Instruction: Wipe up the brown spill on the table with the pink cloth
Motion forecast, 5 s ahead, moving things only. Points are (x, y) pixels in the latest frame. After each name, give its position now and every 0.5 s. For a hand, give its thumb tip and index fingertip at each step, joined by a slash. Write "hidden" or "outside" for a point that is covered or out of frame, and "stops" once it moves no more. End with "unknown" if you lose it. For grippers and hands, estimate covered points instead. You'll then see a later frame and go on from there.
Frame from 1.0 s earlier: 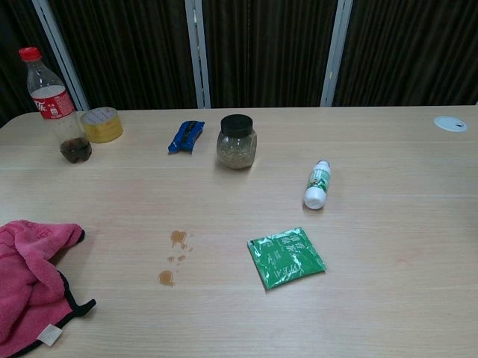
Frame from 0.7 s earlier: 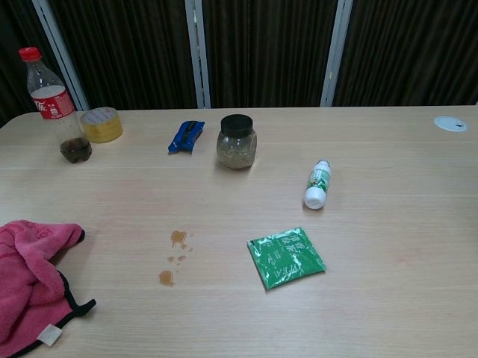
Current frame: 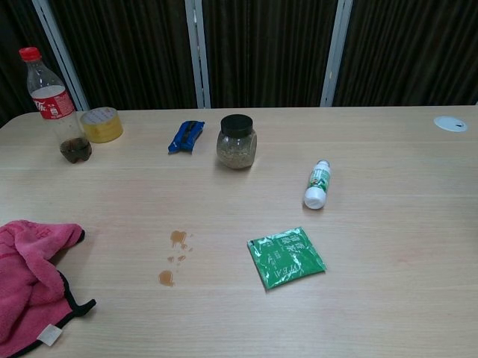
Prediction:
pink cloth with black trim: (31, 283) (31, 283) (31, 283) (31, 283) (39, 276) (72, 239) (141, 220) (183, 252) (169, 259) (131, 230) (111, 217)
five-fingered robot hand: outside outside (0, 265)/(26, 213) (0, 280)/(26, 238) (9, 269)/(45, 232) (53, 215)/(67, 189) (126, 197)/(134, 171) (174, 241)/(183, 215) (161, 258)/(169, 233) (110, 218)/(113, 196) (95, 205)/(98, 184)

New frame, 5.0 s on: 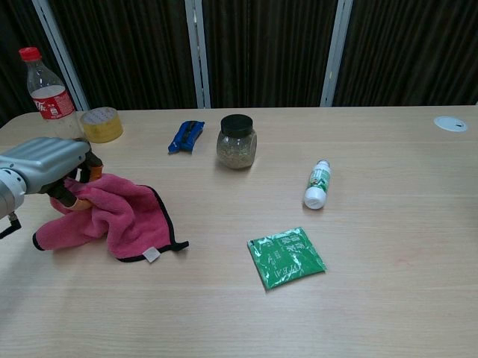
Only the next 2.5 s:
pink cloth with black trim: (108, 216) (155, 230) (191, 245) (138, 219) (57, 171) (54, 188)
five-fingered robot hand: (91, 204)/(94, 183) (156, 224)/(159, 201) (190, 239)/(194, 216) (117, 206)/(120, 184) (38, 154)/(37, 132) (29, 169)/(46, 115)

